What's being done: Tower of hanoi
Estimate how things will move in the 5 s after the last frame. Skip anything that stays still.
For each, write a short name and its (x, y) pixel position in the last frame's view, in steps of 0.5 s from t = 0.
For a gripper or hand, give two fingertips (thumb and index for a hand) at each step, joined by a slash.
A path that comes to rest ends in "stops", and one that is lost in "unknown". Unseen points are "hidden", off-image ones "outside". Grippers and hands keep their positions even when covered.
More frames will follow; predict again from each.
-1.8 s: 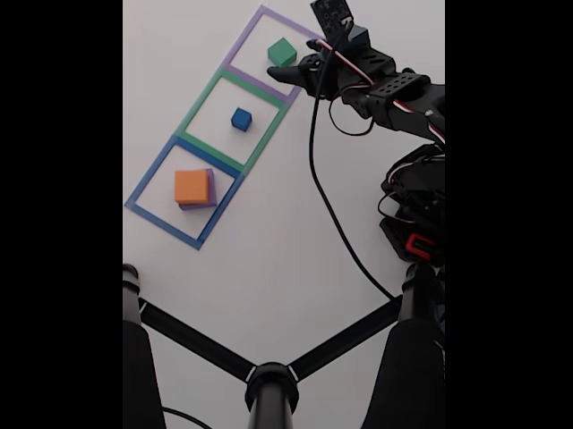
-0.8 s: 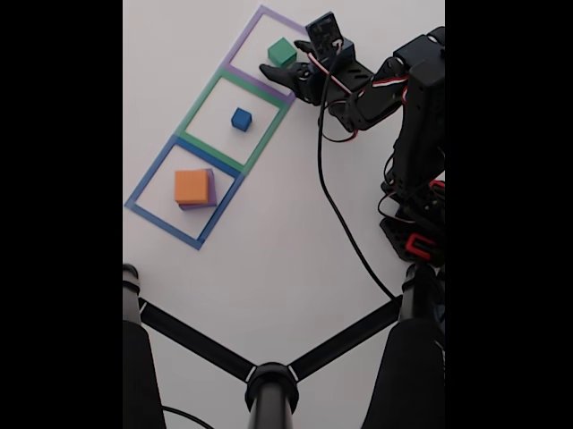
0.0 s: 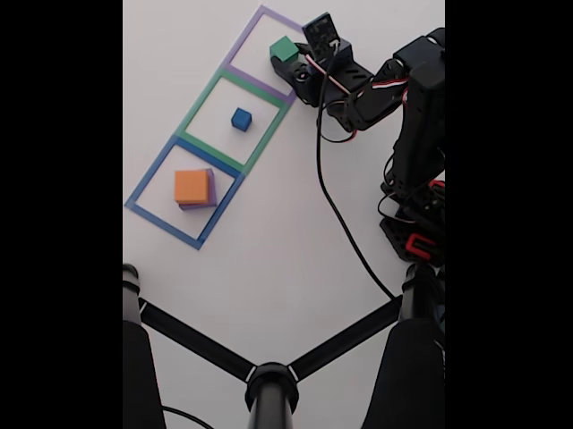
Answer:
green block: (284, 51) (279, 28) (291, 42) (270, 90) (229, 147) (203, 169) (190, 179) stops
black robot gripper: (271, 59)/(294, 44) (268, 39)/(291, 20) (281, 58)/(302, 30) (261, 109)/(281, 73) (223, 164)/(234, 129) (196, 184)/(204, 152) (183, 193)/(190, 163) (179, 195)/(186, 164) (175, 203)/(182, 163) (186, 170)/(194, 135) (250, 105)/(258, 85)

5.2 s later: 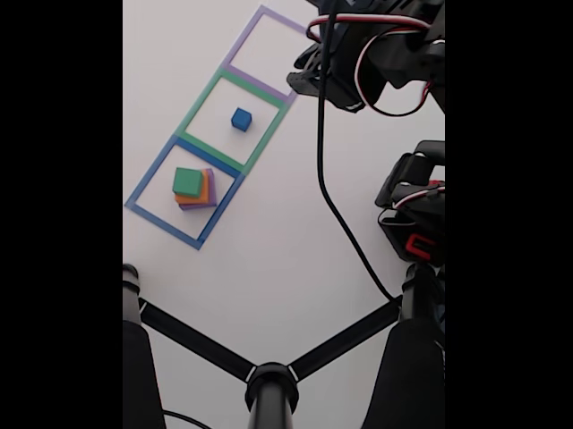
small blue cube: (242, 120) (242, 120) (242, 120) (242, 120) (242, 120) (242, 120) (242, 119) (242, 117) (229, 92) (255, 91) (292, 97)
black robot gripper: (287, 79)/(295, 64) (284, 96)/(304, 67) (251, 114)/(276, 80) (233, 123)/(259, 86) (230, 133)/(254, 96) (223, 136)/(244, 102) (226, 128)/(240, 106) (228, 124)/(240, 106) (215, 100)/(231, 79) (241, 103)/(255, 76) (277, 113)/(288, 81)

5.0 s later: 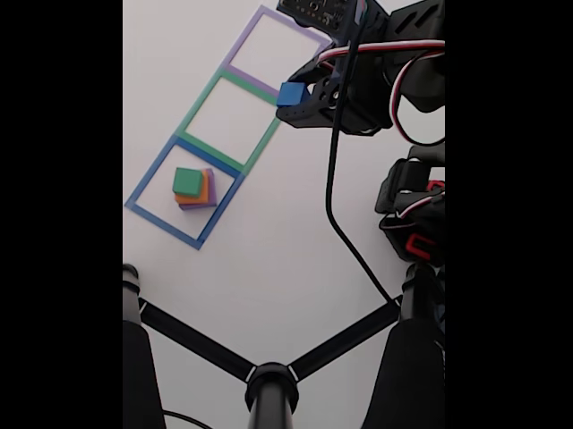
small blue cube: (292, 97) (251, 124) (209, 152) (183, 170) (181, 173) (184, 176) stops
black robot gripper: (277, 113)/(288, 81) (236, 139)/(246, 110) (196, 165)/(203, 138) (170, 181)/(176, 157) (168, 184)/(174, 161) (169, 186)/(173, 160) (153, 181)/(158, 145) (165, 134)/(171, 104) (220, 53)/(226, 41) (261, 32)/(267, 25) (279, 51)/(283, 50)

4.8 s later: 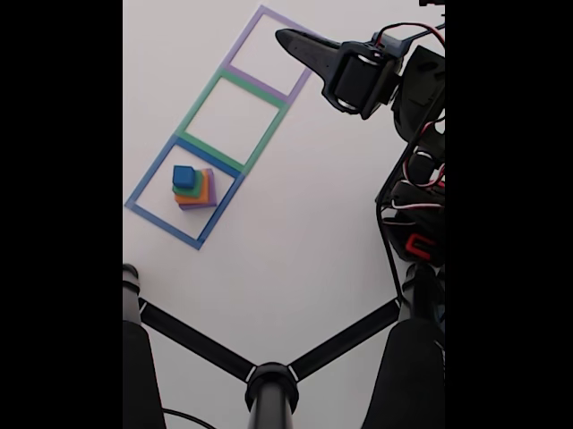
black robot gripper: (276, 34)/(280, 32) (285, 78)/(288, 77) (301, 128)/(304, 125) (306, 125)/(308, 123) stops

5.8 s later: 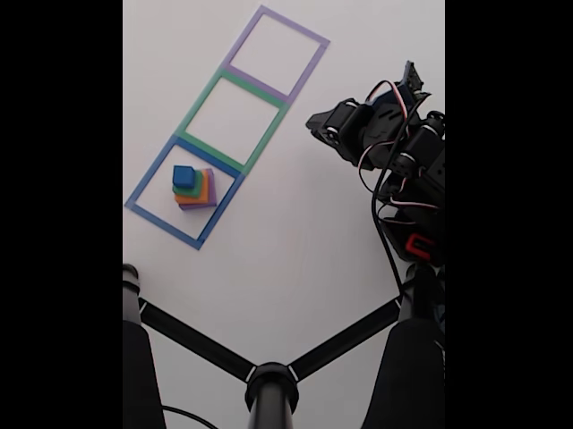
human hand: outside outside outside outside outside outside outside (218, 185)/(165, 191) (210, 177)/(172, 187) (203, 173)/(174, 179) (211, 181)/(173, 183)

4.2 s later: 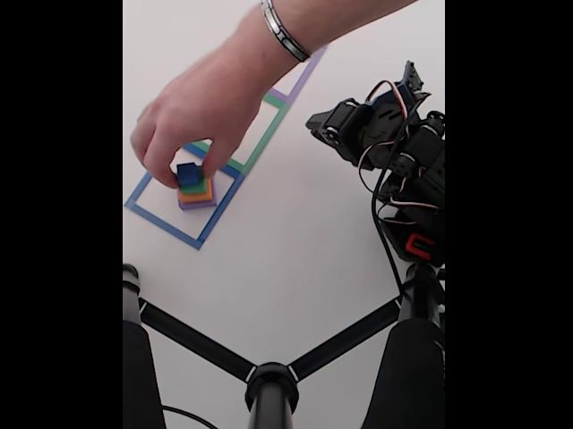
green block: (192, 181) (192, 181) (192, 181) (217, 66) (275, 32) stops
small blue cube: (188, 174) (189, 176) (189, 175) (214, 55) (274, 19) stops
orange block: (195, 185) (194, 185) (194, 185) (218, 75) (274, 41) stops
large purple block: (196, 189) (196, 189) (195, 189) (218, 83) (273, 49) stops
human hand: (207, 174)/(175, 185) (201, 172)/(173, 174) (218, 187)/(173, 189) (241, 87)/(199, 74) (295, 57)/(253, 34) outside outside outside outside outside outside

